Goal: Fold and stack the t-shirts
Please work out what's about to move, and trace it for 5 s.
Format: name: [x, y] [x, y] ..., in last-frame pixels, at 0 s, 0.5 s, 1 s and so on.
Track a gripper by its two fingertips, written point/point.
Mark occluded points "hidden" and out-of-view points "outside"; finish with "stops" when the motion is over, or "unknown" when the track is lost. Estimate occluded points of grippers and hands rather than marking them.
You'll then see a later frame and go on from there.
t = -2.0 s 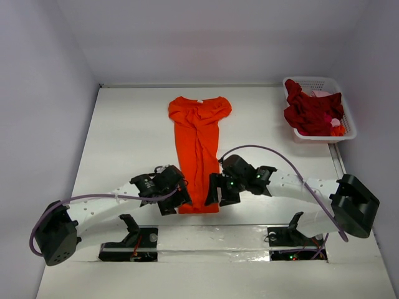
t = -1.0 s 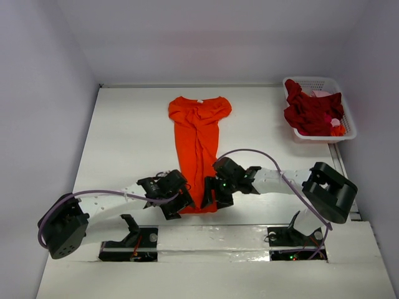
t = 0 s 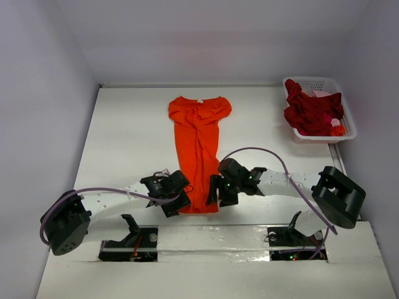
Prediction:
orange t-shirt: [199, 151] [199, 151] [199, 151] [199, 151] [199, 151] [199, 151] [199, 151] [199, 151] [199, 147] [199, 143] [199, 137]
robot's left gripper: [178, 212]/[188, 206] [178, 214]/[187, 209] [180, 212]/[184, 210] [181, 212]/[184, 210] [181, 212]/[184, 210] [181, 212]/[184, 210] [181, 212]/[184, 210] [183, 209]/[185, 208] [191, 196]/[192, 196] [186, 187]/[187, 187] [178, 172]/[179, 171]
robot's right gripper: [206, 204]/[219, 206] [207, 204]/[219, 206] [207, 204]/[219, 206] [205, 204]/[216, 205] [207, 205]/[215, 206] [210, 210]/[217, 210] [212, 212]/[213, 212] [213, 212]/[213, 212] [211, 204]/[211, 204] [211, 195]/[211, 195] [212, 178]/[212, 178]

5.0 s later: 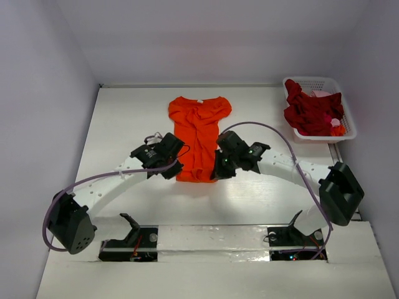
robot's left gripper: [178, 172]/[179, 171] [179, 159]/[180, 159] [177, 150]/[178, 149] [178, 143]/[179, 142] [179, 140]/[180, 139] [179, 141]/[180, 140] [178, 140]/[180, 139] [166, 141]/[184, 131] [171, 125]/[174, 124] [179, 141]/[180, 141] [183, 148]/[184, 148]
robot's right gripper: [212, 178]/[212, 178] [214, 166]/[214, 166] [211, 156]/[211, 156] [215, 147]/[215, 147] [215, 144]/[215, 144] [212, 144]/[212, 144] [211, 145]/[211, 145] [206, 142]/[219, 144] [212, 128]/[212, 128] [206, 144]/[206, 144] [204, 142]/[204, 142]

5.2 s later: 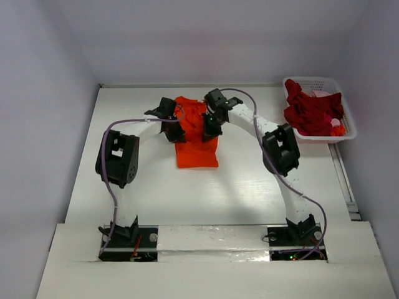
robot's left gripper: [185, 141]/[186, 141] [186, 141]/[187, 140] [188, 137]/[188, 137] [187, 134]/[188, 133] [157, 102]/[167, 93] [162, 105]/[171, 96] [165, 106]/[173, 98] [166, 100]/[167, 99] [181, 127]/[182, 126] [178, 145]/[179, 144] [185, 153]/[186, 152]
robot's right gripper: [203, 142]/[203, 142] [200, 134]/[200, 134] [202, 134]/[202, 134] [201, 135]/[201, 135] [225, 89]/[239, 94] [216, 95]/[228, 103] [218, 93]/[230, 101] [215, 103]/[216, 104] [195, 132]/[195, 132] [203, 152]/[203, 152] [202, 154]/[202, 154]

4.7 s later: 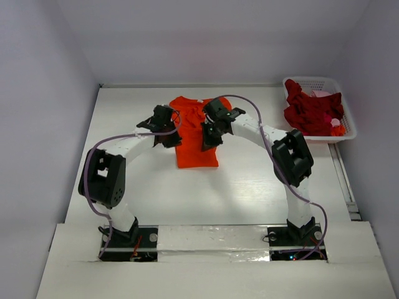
orange t-shirt: [199, 130] [201, 130] [205, 136] [201, 146] [199, 151] [199, 151] [201, 154] [209, 161] stops
robot's left gripper: [181, 144]/[182, 143] [189, 153]/[190, 152] [193, 160]/[194, 159] [188, 177]/[189, 177] [188, 180]/[189, 179] [188, 180]/[190, 180] [188, 181]/[189, 181] [185, 186]/[186, 186] [183, 184]/[185, 184] [172, 134]/[192, 128] [160, 116]/[176, 109]
robot's right gripper: [202, 151]/[202, 151] [205, 161]/[205, 161] [209, 170]/[209, 170] [218, 180]/[218, 180] [217, 184]/[217, 184] [206, 168]/[206, 168] [210, 175]/[210, 175] [215, 182]/[215, 182] [216, 182]/[216, 182] [203, 140]/[220, 139] [227, 112]/[245, 115]

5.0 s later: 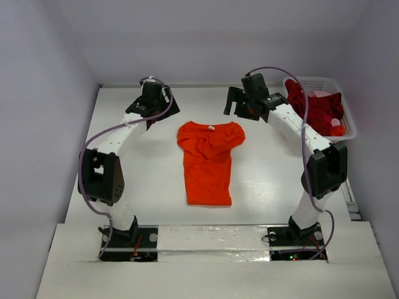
robot's left gripper: [160, 116]/[176, 109] [165, 127]/[181, 119] [174, 130]/[188, 123] [178, 129]/[190, 122] [179, 129]/[191, 122] [179, 130]/[191, 122] [180, 129]/[189, 123] [181, 129]/[189, 124] [183, 131]/[187, 128] stops
robot's right gripper: [227, 112]/[245, 115] [228, 119]/[245, 123] [233, 116]/[249, 121] [235, 120]/[249, 127] [233, 126]/[247, 134] [235, 131]/[248, 138] [234, 131]/[244, 136] [235, 132]/[242, 136] [234, 131]/[241, 135] [238, 133]/[238, 133] [237, 130]/[237, 130]

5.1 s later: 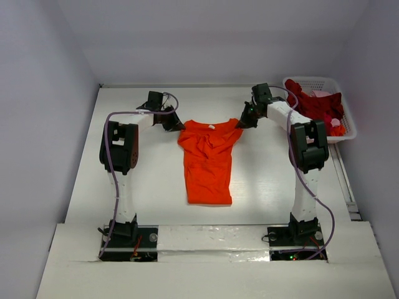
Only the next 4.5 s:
orange t-shirt: [209, 159] [209, 159] [208, 159] [209, 164] [209, 169] [209, 174] [209, 168] [210, 168] [210, 174] [210, 179]
robot's left gripper: [184, 129]/[185, 128] [183, 122]/[184, 121] [181, 122]/[182, 122] [187, 133]/[188, 132] [185, 145]/[186, 144] [183, 159]/[184, 158] [185, 138]/[186, 138] [182, 143]/[183, 142] [178, 155]/[179, 155] [175, 170]/[176, 170]
robot's right gripper: [237, 128]/[237, 128] [236, 132]/[236, 132] [237, 133]/[237, 133] [238, 143]/[238, 143] [239, 154]/[239, 154] [239, 164]/[239, 164] [238, 145]/[238, 145] [242, 150]/[242, 150] [246, 162]/[246, 162] [247, 173]/[247, 173]

